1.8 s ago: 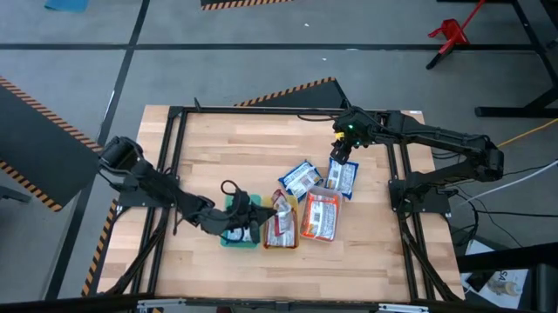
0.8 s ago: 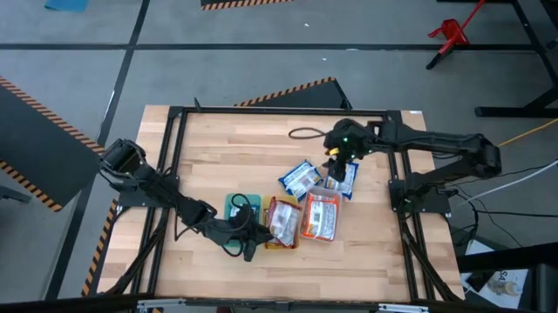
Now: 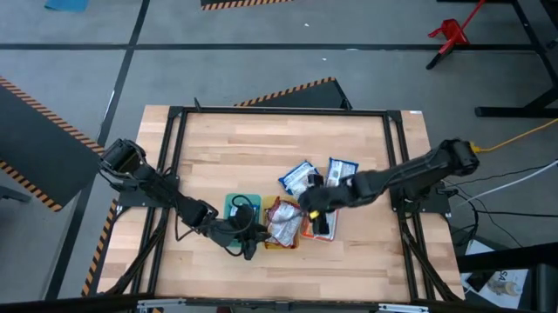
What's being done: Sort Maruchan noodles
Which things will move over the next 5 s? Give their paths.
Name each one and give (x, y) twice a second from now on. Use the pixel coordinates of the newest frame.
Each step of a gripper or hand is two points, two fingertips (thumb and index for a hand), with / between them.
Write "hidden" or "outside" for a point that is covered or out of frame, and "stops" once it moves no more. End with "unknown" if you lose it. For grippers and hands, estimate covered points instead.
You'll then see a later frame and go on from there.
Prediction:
blue noodle packet: (301, 180) (301, 180) (301, 180) (301, 180) (301, 180) (301, 180) (301, 180) (301, 180) (301, 180) (295, 180) (280, 181)
blue noodle packet: (341, 177) (341, 177) (341, 177) (341, 177) (341, 177) (341, 177) (341, 177) (341, 177) (341, 178) (334, 178) (318, 176)
robot's left gripper: (270, 230)/(271, 236) (270, 233)/(271, 239) (267, 243)/(268, 249) (263, 245)/(263, 250) (251, 210)/(251, 216) (244, 192)/(246, 199) (247, 168)/(250, 175) (267, 153)/(269, 163) (276, 151)/(278, 159) stops
robot's right gripper: (300, 214)/(299, 201) (297, 213)/(297, 201) (296, 211)/(295, 199) (288, 211)/(288, 198) (276, 210)/(275, 197) (270, 208)/(270, 195) (273, 168)/(275, 155) (300, 153)/(302, 141) (337, 157)/(343, 147) (351, 177)/(358, 169) (308, 171)/(313, 163)

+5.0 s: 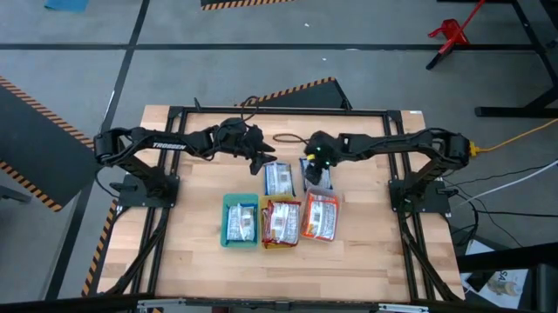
robot's left gripper: (276, 151)/(277, 158) (262, 155)/(262, 164) (264, 155)/(263, 164) (264, 161)/(262, 170) (268, 158)/(263, 171) (270, 157)/(265, 171) (272, 159)/(266, 172) (274, 161)/(269, 174) (271, 163)/(264, 176) (271, 166)/(266, 177) (270, 169)/(266, 178)
robot's right gripper: (305, 170)/(309, 162) (297, 160)/(301, 150) (299, 161)/(302, 151) (302, 162)/(305, 152) (312, 144)/(316, 135) (314, 141)/(318, 132) (315, 142)/(319, 133) stops

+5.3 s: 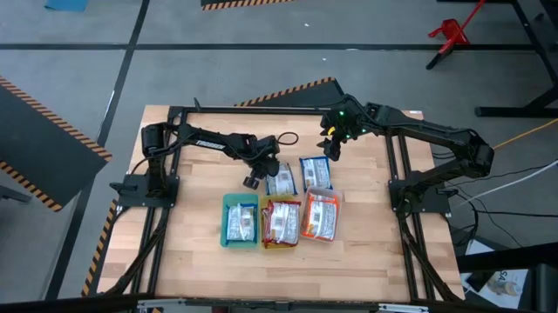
blue noodle packet: (281, 181) (279, 176) (269, 183) (258, 191) (248, 198) (242, 217) stops
blue noodle packet: (316, 175) (316, 175) (316, 175) (316, 175) (316, 175) (316, 175) (316, 175) (316, 175) (316, 175) (316, 175) (297, 179)
robot's left gripper: (269, 170)/(267, 175) (266, 168)/(266, 168) (262, 154)/(262, 154) (250, 148)/(250, 148) (237, 181)/(237, 181) (232, 202)/(232, 202) (231, 206)/(231, 207) (233, 204)/(230, 211) (236, 190)/(234, 200) (240, 175)/(239, 185) (240, 171)/(239, 181)
robot's right gripper: (318, 145)/(321, 135) (319, 145)/(322, 136) (320, 146)/(323, 136) (321, 147)/(324, 137) (321, 146)/(324, 136) (321, 146)/(324, 137) (321, 147)/(324, 137) (322, 147)/(326, 138) (340, 158)/(346, 150) (333, 166)/(339, 159) (308, 170)/(313, 163)

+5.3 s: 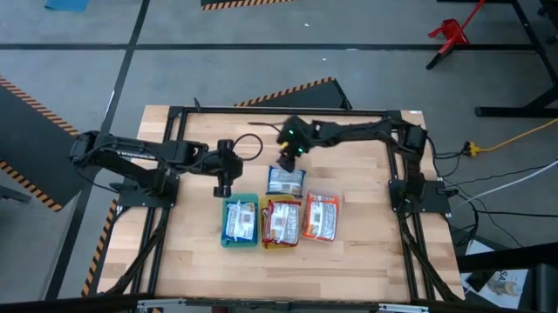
blue noodle packet: (286, 182) (285, 182) (281, 179) (276, 177) stops
robot's left gripper: (241, 166)/(240, 176) (242, 165)/(241, 174) (246, 164)/(246, 173) (245, 159)/(246, 168) (247, 156)/(247, 165) (252, 164)/(251, 172) (252, 152)/(253, 161) (250, 150)/(251, 159) (255, 159)/(256, 168) (264, 160)/(263, 169) (261, 174)/(258, 182)
robot's right gripper: (278, 161)/(281, 153) (288, 174)/(289, 164) (287, 179)/(288, 169) (268, 159)/(270, 149) (287, 142)/(290, 130) (321, 119)/(327, 107) (334, 120)/(341, 107) (337, 121)/(343, 109) (340, 124)/(346, 112) (343, 126)/(349, 114) (350, 124)/(357, 112)

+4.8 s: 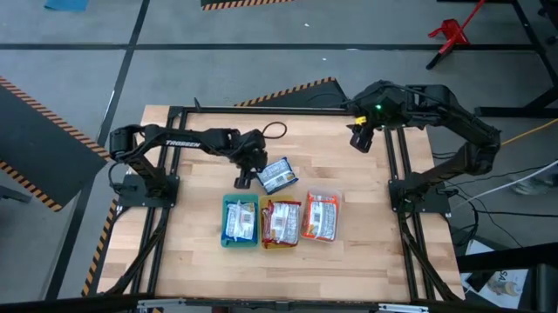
blue noodle packet: (276, 176) (276, 176) (276, 176) (276, 176) (276, 176) (278, 177) (282, 177) (275, 174) (268, 171) (254, 173) (235, 204)
human hand: outside outside (472, 67)/(475, 76) (354, 39)/(357, 47) (258, 52)/(263, 58) (171, 37)/(180, 40) outside outside outside outside outside
robot's left gripper: (261, 169)/(259, 177) (262, 169)/(260, 179) (261, 165)/(260, 176) (256, 171)/(254, 181) (257, 169)/(255, 178) (262, 170)/(260, 179) (265, 170)/(265, 175) (266, 169)/(266, 169) (262, 158)/(262, 158) (251, 158)/(251, 158) (238, 185)/(238, 185)

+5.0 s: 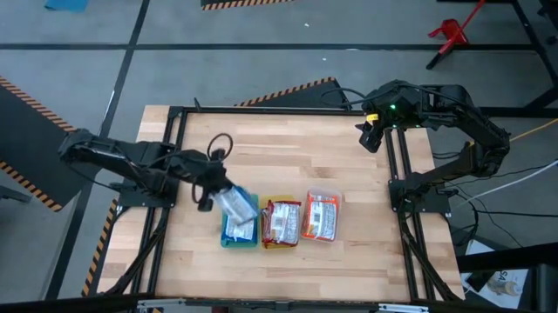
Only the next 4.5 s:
blue noodle packet: (235, 204) (234, 217) (233, 227) (236, 225) stops
robot's left gripper: (238, 185)/(238, 185) (233, 206)/(233, 206) (237, 214)/(237, 214) (241, 206)/(241, 207) (252, 187)/(250, 193) (253, 158)/(253, 164) (211, 146)/(210, 153) (226, 167)/(226, 172) (227, 173)/(227, 177) (219, 169)/(218, 173)
robot's right gripper: (356, 126)/(363, 114) (356, 125)/(363, 114) (356, 125)/(363, 114) (356, 126)/(363, 114) (356, 126)/(364, 114) (336, 133)/(337, 118) (357, 141)/(358, 127) (360, 157)/(358, 147) (349, 161)/(349, 153) (349, 166)/(348, 157)

